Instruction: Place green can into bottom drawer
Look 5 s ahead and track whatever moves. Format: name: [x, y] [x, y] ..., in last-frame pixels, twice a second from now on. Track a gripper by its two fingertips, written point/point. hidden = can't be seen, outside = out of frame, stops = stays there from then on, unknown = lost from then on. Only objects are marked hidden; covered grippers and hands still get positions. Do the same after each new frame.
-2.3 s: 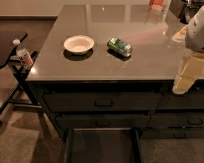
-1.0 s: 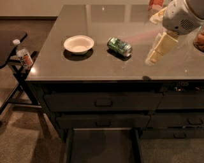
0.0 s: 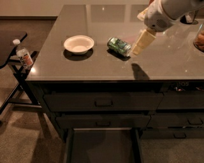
green can: [120, 47] [120, 47] [120, 47] [120, 47] [120, 47] [120, 47] [120, 47] [120, 46] [120, 46] [124, 46] [129, 45]
robot gripper: [132, 55]/[139, 17] [127, 54]/[137, 21] [122, 54]/[135, 26] [116, 53]/[131, 29] [111, 52]/[127, 32] [110, 53]/[126, 34] [110, 51]/[123, 37] [112, 50]/[120, 39] [113, 49]/[120, 40] [117, 48]/[124, 38] [121, 47]/[129, 36]

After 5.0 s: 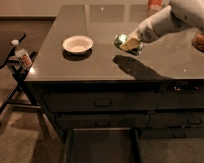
green can: [129, 45] [137, 55] [143, 69] [147, 80] [142, 91] [133, 116] [125, 126] [121, 129] [120, 131] [117, 135] [115, 139]
robot gripper: [121, 47]/[129, 36] [129, 58]/[137, 45] [136, 74]/[143, 59] [139, 85]/[147, 69] [135, 97]/[142, 80] [126, 123]/[132, 104] [119, 134]/[124, 116] [114, 136]/[120, 120] [113, 138]/[119, 123] [111, 140]/[118, 127] [109, 144]/[117, 132]

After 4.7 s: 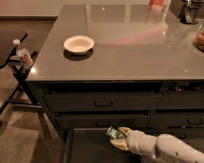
green can: [117, 136] [114, 140] [115, 141] [117, 141] [115, 140] [114, 140] [114, 140] [115, 140] [114, 139] [113, 140] [111, 141]
robot gripper: [111, 141]/[119, 129] [109, 145]/[116, 133] [110, 145]/[117, 135] [112, 145]/[119, 135] [110, 144]/[117, 135] [109, 143]/[116, 135] [110, 144]/[117, 135] [111, 144]/[117, 135] [111, 143]/[117, 135] [109, 144]/[115, 135] [109, 146]/[114, 137]

